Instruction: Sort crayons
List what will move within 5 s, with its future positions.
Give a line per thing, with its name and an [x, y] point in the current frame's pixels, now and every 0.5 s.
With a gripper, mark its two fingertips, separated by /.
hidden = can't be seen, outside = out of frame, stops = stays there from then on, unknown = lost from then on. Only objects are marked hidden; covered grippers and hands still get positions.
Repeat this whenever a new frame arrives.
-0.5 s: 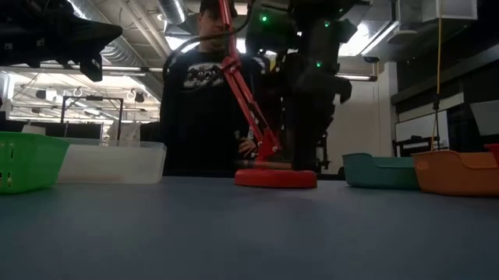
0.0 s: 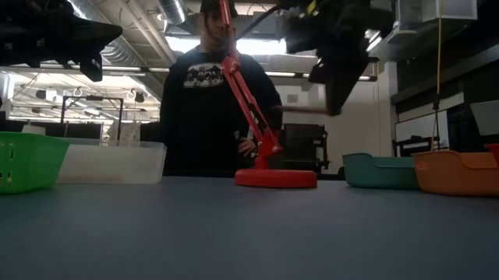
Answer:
brown crayon: [304, 110] [373, 119] [442, 127] [470, 142] hidden hidden hidden hidden hidden hidden hidden
robot's right gripper: [329, 113]/[329, 113] [390, 100]/[389, 101] [472, 121]/[470, 122] outside outside/[496, 143] [479, 111]/[478, 111] [406, 44]/[406, 44] [408, 55]/[408, 55] [411, 66]/[411, 66] [404, 67]/[404, 67] [404, 67]/[404, 67]

